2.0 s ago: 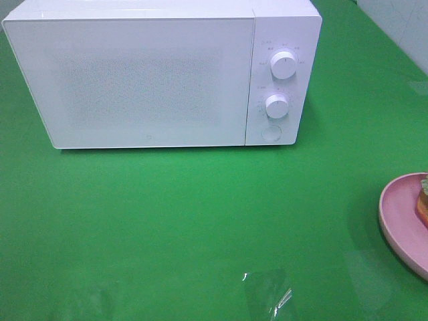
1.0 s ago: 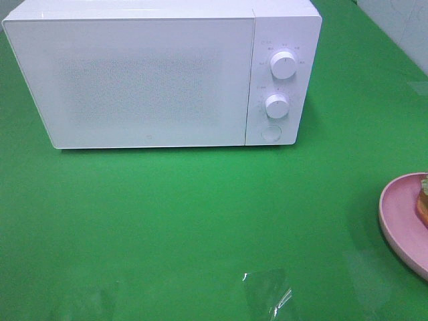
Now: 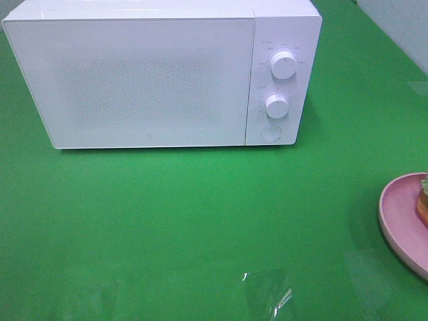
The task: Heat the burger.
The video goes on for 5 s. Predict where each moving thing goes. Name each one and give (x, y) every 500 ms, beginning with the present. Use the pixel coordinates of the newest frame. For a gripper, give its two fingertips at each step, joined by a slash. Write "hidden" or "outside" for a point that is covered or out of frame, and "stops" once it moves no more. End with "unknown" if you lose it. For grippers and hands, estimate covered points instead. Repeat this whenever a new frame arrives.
black robot gripper: outside outside outside (383, 90)/(391, 87) (346, 101)/(353, 99) (308, 113)/(315, 112) (270, 124)/(277, 124) (281, 146)/(282, 151) (272, 145)/(273, 151) (278, 149)/(279, 155) (286, 144)/(287, 150)

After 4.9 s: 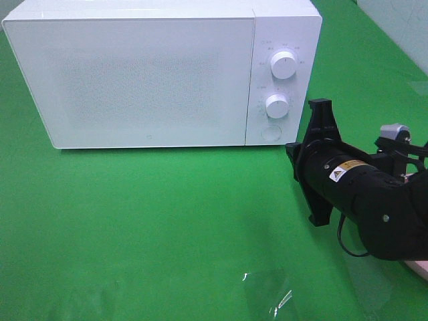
white microwave door: (136, 83) (136, 83) (136, 83) (136, 83) (136, 83) (134, 87) (127, 108) (94, 136) (66, 151) (62, 154) (62, 154)
black robot gripper: (288, 145)/(288, 151) (280, 140)/(281, 146) (273, 135)/(274, 140) (266, 130)/(267, 135) (270, 130)/(271, 135) (267, 129)/(267, 134) (266, 128)/(266, 134) (265, 128)/(266, 134) (266, 128)/(267, 133) (267, 139)/(268, 144) (268, 152)/(269, 158)

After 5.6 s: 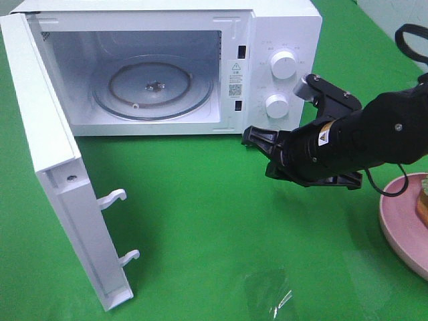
pink plate: (427, 227) (427, 227) (427, 227) (427, 227) (427, 227) (427, 227) (427, 227) (427, 227) (427, 226) (427, 221) (427, 218)
black robot gripper: (269, 169)/(271, 174) (311, 205)/(318, 208) (332, 228)/(359, 230) (370, 236)/(400, 234) (373, 240)/(402, 235) (360, 247)/(396, 229) (361, 246)/(396, 227) (380, 246)/(398, 231) (390, 245)/(400, 234) (402, 242)/(410, 232) (411, 244)/(418, 235)

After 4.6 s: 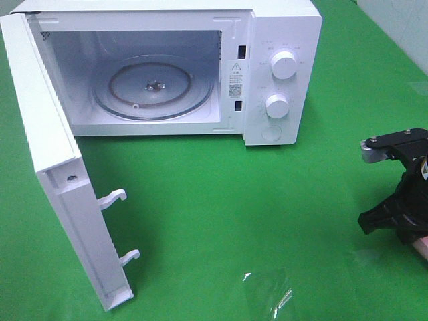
pink plate: (427, 220) (427, 218) hidden hidden (427, 186) (427, 181) (427, 182) (418, 183) (379, 180) (341, 169) (293, 168)
burger with lettuce: hidden hidden hidden hidden hidden (427, 140) (427, 154) (409, 152) (364, 144) (319, 132) (262, 128)
black robot gripper: (405, 241)/(413, 231) (413, 245)/(420, 236) (425, 239)/(427, 231) (427, 231)/(427, 223) (427, 217)/(427, 209) (427, 214)/(427, 204) (427, 201)/(427, 189) (427, 185)/(427, 173) (419, 173)/(418, 161) (389, 161)/(387, 149) (344, 156)/(341, 144)

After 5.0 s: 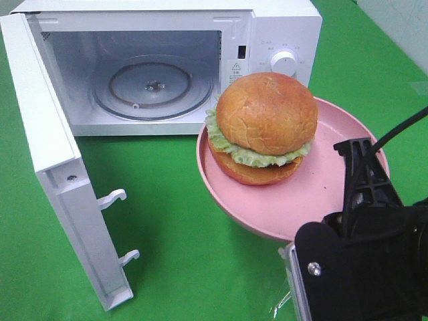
pink plate: (293, 168) (281, 142) (276, 159) (278, 165) (269, 167) (236, 161) (217, 151) (198, 141) (179, 130) (165, 115) (152, 110)
burger with lettuce: (262, 128) (249, 109) (240, 133) (241, 144) (234, 147) (199, 147) (182, 136) (166, 125) (150, 114) (137, 97) (128, 94)
black robot gripper: (344, 156)/(341, 144) (332, 130)/(330, 118) (326, 145)/(324, 134) (330, 150)/(328, 138) (314, 154)/(311, 142) (277, 147)/(274, 136) (252, 134)/(250, 123) (228, 120)/(226, 110) (203, 107)/(201, 98) (185, 90)/(183, 81) (171, 84)/(169, 76)

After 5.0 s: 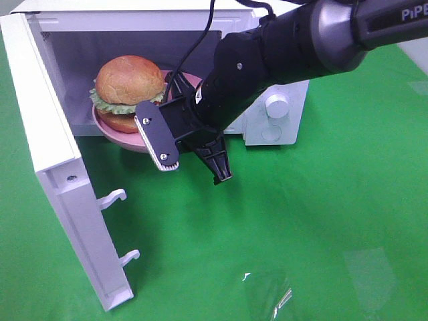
pink plate: (152, 110) (154, 96) (159, 90) (165, 84) stops
burger with lettuce: (128, 94) (132, 74) (139, 68) (146, 63) (148, 60) stops
black robot gripper: (171, 84)/(169, 76) (167, 68)/(165, 61) (175, 66)/(173, 59) (184, 65)/(182, 58) (187, 64)/(185, 57) (185, 71)/(186, 52) (185, 78)/(187, 47) (184, 84)/(187, 40) (184, 100)/(192, 38) (186, 127)/(199, 37) (207, 138)/(226, 36)

